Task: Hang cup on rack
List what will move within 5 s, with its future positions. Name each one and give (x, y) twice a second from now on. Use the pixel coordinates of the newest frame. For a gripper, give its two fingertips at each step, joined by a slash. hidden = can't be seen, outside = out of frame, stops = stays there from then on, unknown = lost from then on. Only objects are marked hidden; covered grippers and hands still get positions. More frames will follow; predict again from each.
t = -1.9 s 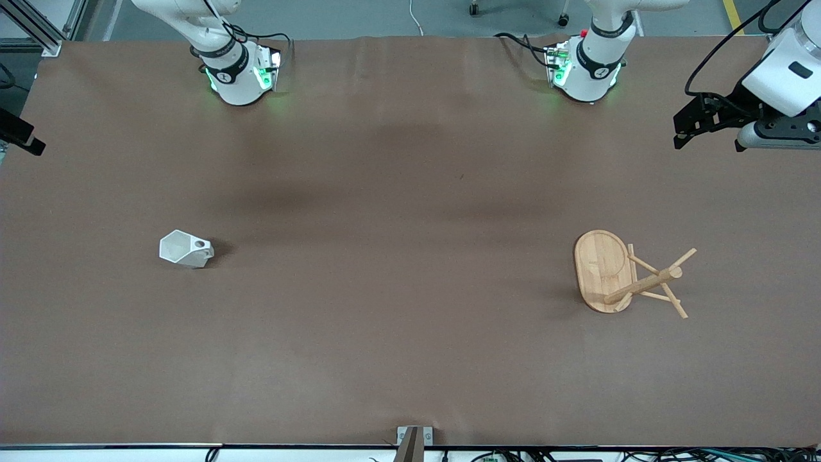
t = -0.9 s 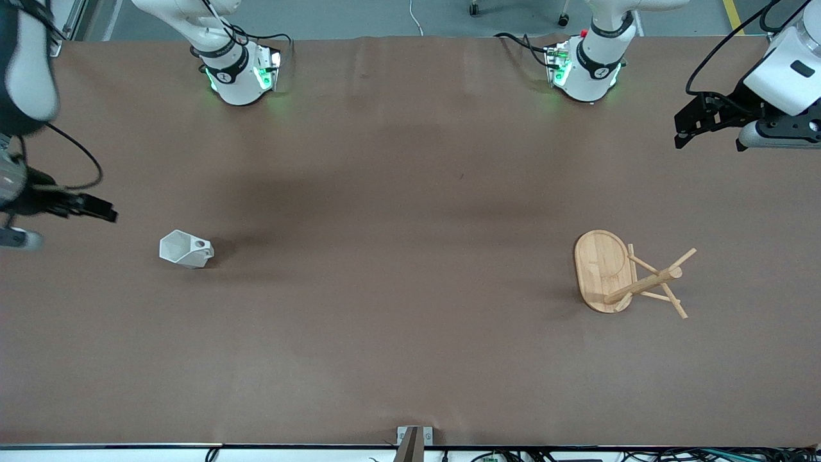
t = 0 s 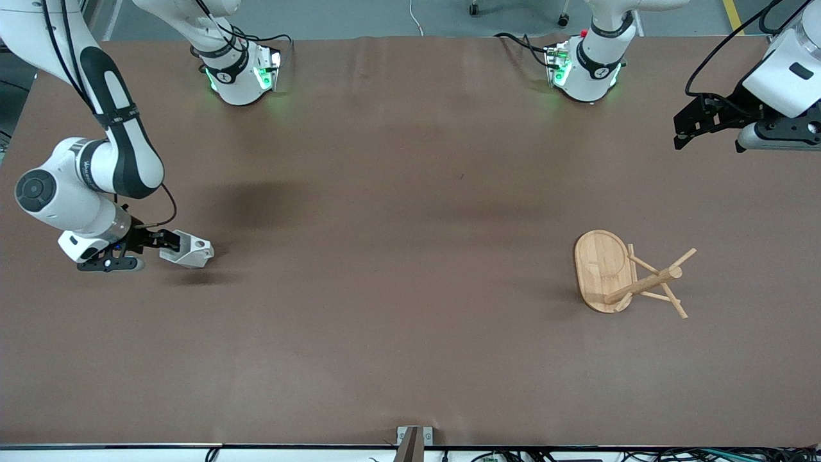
white faceted cup: (186, 249) (186, 249) (189, 248) (211, 249) (291, 229) (354, 198) (376, 179) (383, 168) (386, 161) stops
robot's left gripper: (678, 146)/(734, 148) (678, 146)/(734, 148) (652, 146)/(704, 155) (545, 145)/(593, 167) (449, 109)/(486, 143) (404, 116)/(428, 157) (399, 128)/(415, 170) (400, 139)/(412, 181) (396, 137)/(408, 179) (396, 139)/(405, 177) (396, 143)/(404, 176)
robot's right gripper: (140, 250)/(174, 248) (157, 249)/(179, 247) (169, 250)/(172, 250) (190, 251)/(192, 251) (287, 231)/(289, 231) (354, 194)/(355, 193) (375, 180)/(376, 179) (379, 168)/(380, 167) (384, 161)/(385, 160) stops

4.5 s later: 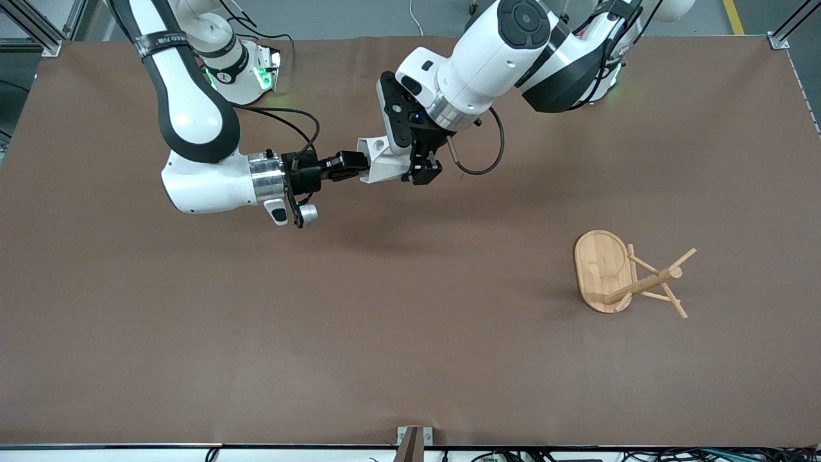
white faceted cup: (387, 159) (387, 159) (404, 178) (422, 197) (455, 221) (508, 246) (555, 257) (583, 254) (598, 250) (604, 251) (606, 254)
robot's left gripper: (396, 139)/(405, 177) (396, 143)/(404, 176) (399, 147)/(407, 180) (412, 162)/(425, 194) (454, 195)/(481, 219) (498, 224)/(528, 237) (548, 236)/(576, 250) (573, 230)/(600, 246) (589, 227)/(616, 242) (594, 227)/(621, 241) (595, 230)/(623, 245)
robot's right gripper: (385, 160)/(386, 159) (385, 160)/(386, 159) (351, 179)/(362, 169) (229, 212)/(254, 211) (90, 202)/(134, 205) outside/(41, 169) outside/(34, 155) stops

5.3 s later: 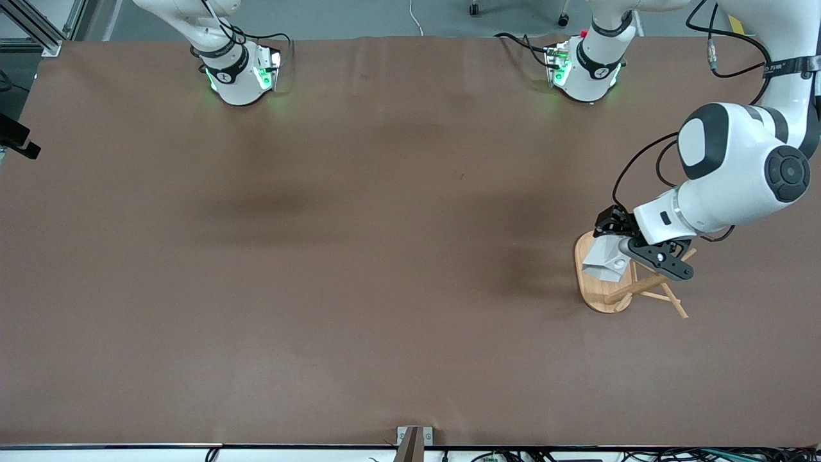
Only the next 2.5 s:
white faceted cup: (608, 257) (618, 263) (624, 270) (631, 285) stops
robot's left gripper: (597, 234)/(624, 249) (607, 240)/(634, 254) (609, 245)/(640, 260) (620, 241)/(659, 254) (671, 212)/(720, 223) (689, 159)/(742, 167)

